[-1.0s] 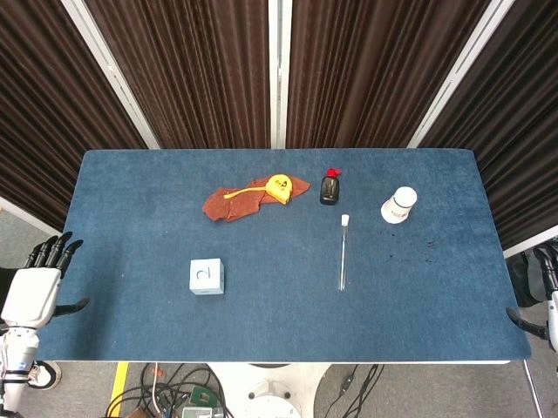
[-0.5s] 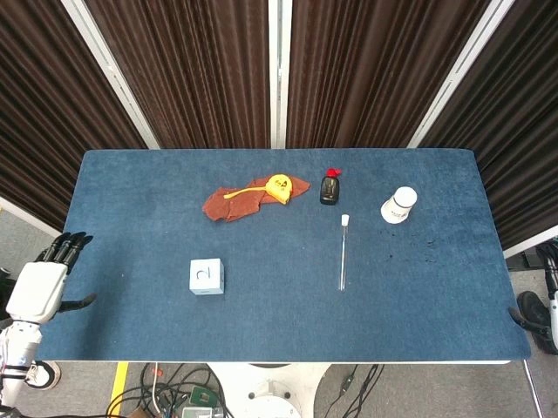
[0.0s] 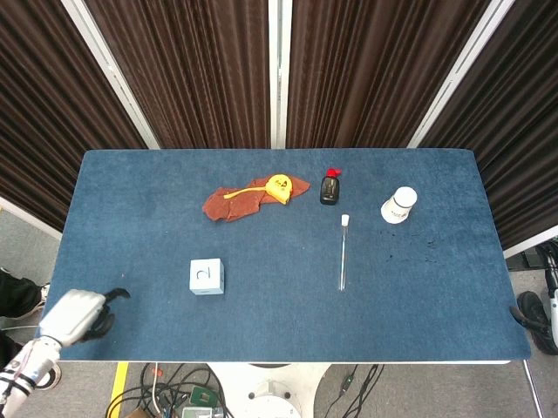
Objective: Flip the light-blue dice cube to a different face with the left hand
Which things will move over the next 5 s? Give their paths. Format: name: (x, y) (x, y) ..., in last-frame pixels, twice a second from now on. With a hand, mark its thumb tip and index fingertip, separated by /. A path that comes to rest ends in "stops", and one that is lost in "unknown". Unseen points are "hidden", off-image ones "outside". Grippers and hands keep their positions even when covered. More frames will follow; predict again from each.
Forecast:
light-blue dice cube: (207, 276) (207, 276) (207, 276) (208, 276) (212, 273) (214, 269) (214, 264) (213, 261) (211, 262) (210, 266) (203, 253)
left robot hand: (113, 316)/(129, 296) (157, 323)/(176, 307) (185, 315)/(207, 298) (196, 305)/(219, 288) (205, 296)/(226, 280) (211, 286)/(231, 269) (214, 275)/(232, 258) (214, 267)/(231, 252) (211, 268)/(228, 253) (214, 273)/(232, 259) (197, 247)/(214, 233)
right robot hand: (510, 307)/(537, 247) (511, 308)/(539, 248) (514, 310)/(543, 249) stops

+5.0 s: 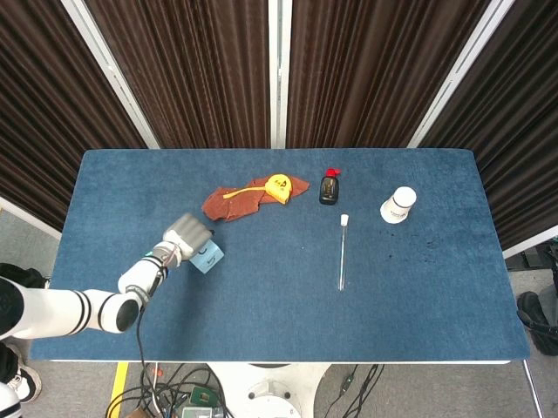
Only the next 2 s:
light-blue dice cube: (203, 253) (189, 244) stops
left robot hand: (197, 247)/(214, 233) (171, 244)/(186, 227) (172, 246)/(189, 228) (172, 245)/(190, 224) (161, 229)/(176, 201)

